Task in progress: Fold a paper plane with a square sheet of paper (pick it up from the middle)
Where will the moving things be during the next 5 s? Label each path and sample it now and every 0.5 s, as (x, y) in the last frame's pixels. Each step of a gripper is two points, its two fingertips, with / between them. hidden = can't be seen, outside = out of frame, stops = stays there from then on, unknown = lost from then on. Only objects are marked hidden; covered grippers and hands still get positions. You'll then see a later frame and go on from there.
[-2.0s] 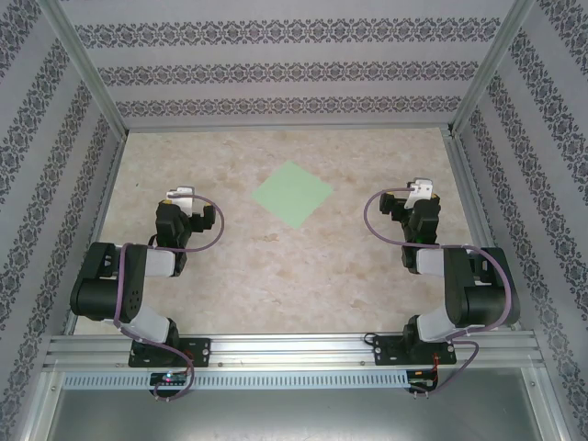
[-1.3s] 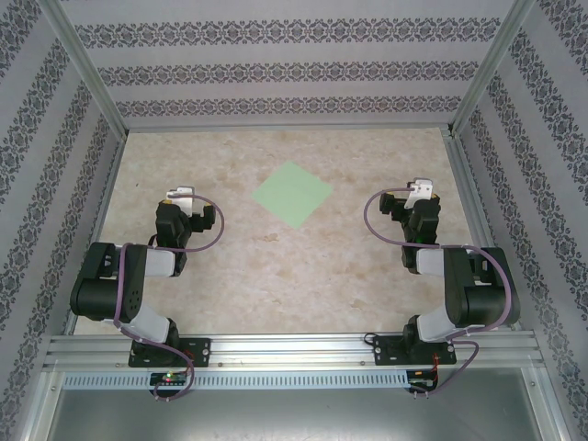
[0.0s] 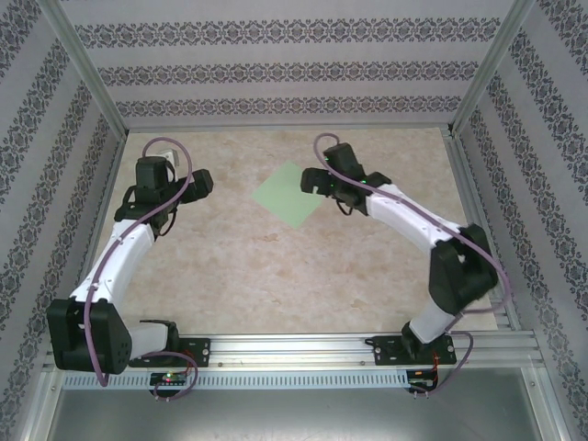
light green square paper sheet: (292, 194) (292, 194) (292, 194) (306, 215) (321, 236) (322, 238) (324, 239) (325, 245) (326, 251) stops
robot's left gripper: (175, 188)/(205, 178) (182, 193)/(211, 184) (184, 195)/(213, 185) (187, 197)/(215, 186) (189, 198)/(217, 188) (191, 202)/(219, 191) (191, 203)/(219, 193) stops
robot's right gripper: (308, 181)/(339, 186) (269, 183)/(296, 187) (260, 182)/(286, 187) (261, 184)/(287, 188) (296, 222)/(324, 227) (311, 222)/(342, 226) (304, 227)/(334, 231) (304, 235)/(334, 239) (304, 254)/(335, 250) stops

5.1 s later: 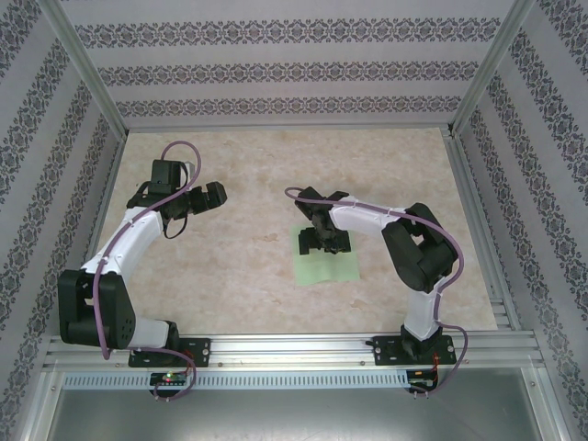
light green square paper sheet: (325, 253) (318, 251) (292, 238) (305, 243) stops
robot's left gripper: (193, 206)/(221, 196) (196, 207)/(224, 197) (223, 223)/(248, 213) (244, 229)/(266, 220) (265, 234)/(281, 228) (274, 232)/(286, 226) (280, 230)/(289, 226) (286, 228)/(291, 226) (293, 230)/(294, 229) stops
robot's right gripper: (309, 253)/(337, 252) (310, 250)/(324, 251) (287, 235)/(296, 238) (301, 241)/(320, 244) (307, 241)/(323, 243) (306, 243)/(324, 244) stops

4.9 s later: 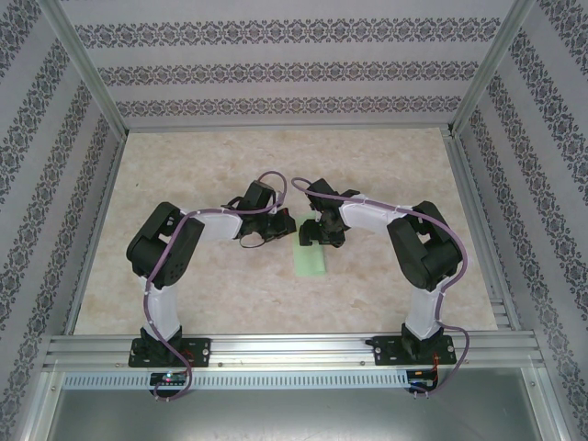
robot's right gripper: (306, 246)/(325, 247) (306, 246)/(325, 247) (305, 247)/(325, 247) (306, 247)/(325, 247) (306, 247)/(325, 247) (304, 243)/(324, 244) (309, 228)/(318, 229) (300, 240)/(304, 240) (307, 246)/(310, 246) (314, 248)/(316, 249) (308, 229)/(310, 230)

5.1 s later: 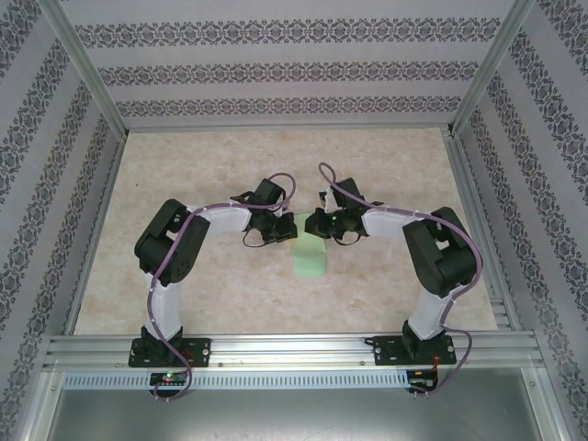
robot's right gripper: (304, 230)/(306, 231) (319, 236)/(319, 236) (306, 223)/(306, 224) (313, 224)/(314, 224) (320, 211)/(320, 211) (311, 219)/(311, 219) (319, 213)/(320, 213) (313, 237)/(314, 237) (321, 229)/(322, 230) (313, 251)/(314, 251) (322, 262)/(323, 262)

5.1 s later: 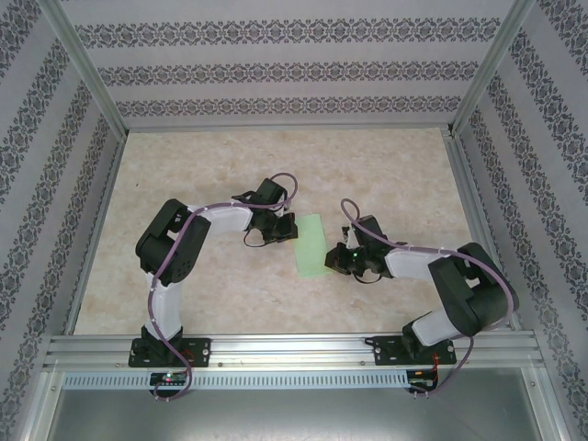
light green square paper sheet: (311, 245) (311, 245) (311, 245) (311, 245) (304, 242) (302, 242) (300, 241) (297, 239) (292, 236) stops
robot's left gripper: (294, 239)/(294, 239) (294, 239)/(294, 239) (294, 239)/(294, 239) (294, 239)/(295, 239) (286, 225)/(295, 223) (246, 231)/(257, 227) (243, 234)/(258, 229) (243, 235)/(256, 230) (248, 236)/(254, 234) (277, 242)/(278, 242) (289, 250)/(289, 250)
robot's right gripper: (325, 264)/(326, 265) (336, 272)/(338, 272) (322, 260)/(323, 260) (327, 271)/(329, 271) (312, 268)/(314, 269) (285, 239)/(287, 240) (304, 255)/(311, 257) (295, 266)/(302, 268) (274, 242)/(281, 245) (292, 214)/(295, 215) (303, 221)/(307, 223)

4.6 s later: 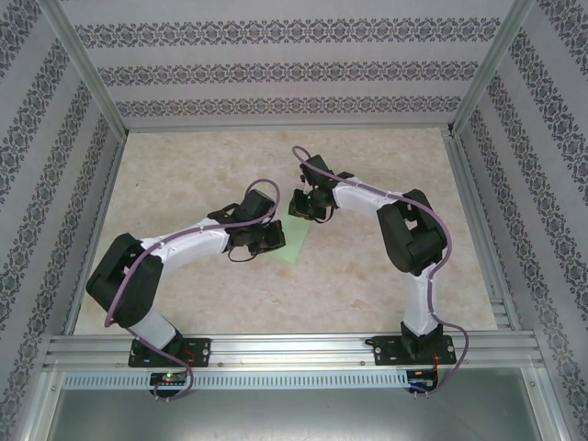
light green square paper sheet: (291, 234) (296, 235) (303, 238) stops
robot's left gripper: (281, 244)/(282, 244) (289, 250)/(290, 250) (301, 254)/(302, 254) (304, 255)/(305, 255) (303, 256)/(304, 256) (302, 257)/(303, 257) (301, 257)/(302, 257) (301, 258)/(301, 258) (301, 258)/(301, 258) (308, 253)/(308, 253) (307, 255)/(307, 254)
robot's right gripper: (291, 214)/(295, 215) (309, 225)/(314, 227) (315, 234)/(315, 235) (308, 242)/(308, 242) (308, 245)/(308, 245) (309, 247)/(309, 247) (318, 240)/(318, 240) (336, 225)/(337, 225) (338, 222)/(338, 222) (318, 240)/(318, 240) (318, 240)/(318, 240)

